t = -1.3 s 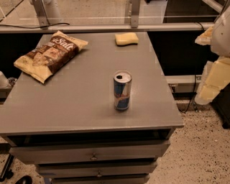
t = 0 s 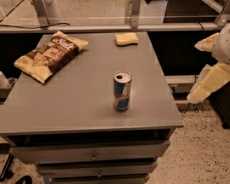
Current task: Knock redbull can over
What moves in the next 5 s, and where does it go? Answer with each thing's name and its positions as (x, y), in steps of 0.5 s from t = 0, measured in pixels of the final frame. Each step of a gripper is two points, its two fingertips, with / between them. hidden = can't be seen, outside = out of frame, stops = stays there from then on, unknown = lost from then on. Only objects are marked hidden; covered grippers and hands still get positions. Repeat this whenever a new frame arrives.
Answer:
blue and silver Red Bull can: (123, 91) (123, 91) (123, 91) (123, 91) (123, 91) (123, 91) (123, 91) (123, 91) (106, 87) (88, 84) (87, 84)
robot gripper: (189, 99)/(195, 46) (176, 102)/(186, 54) (162, 105)/(174, 58) (149, 108)/(161, 61) (142, 108)/(155, 61) (137, 106)/(150, 59) (129, 102)/(142, 56) (120, 98)/(132, 54) (109, 88)/(122, 47) (104, 80)/(116, 42) (110, 81)/(121, 42)

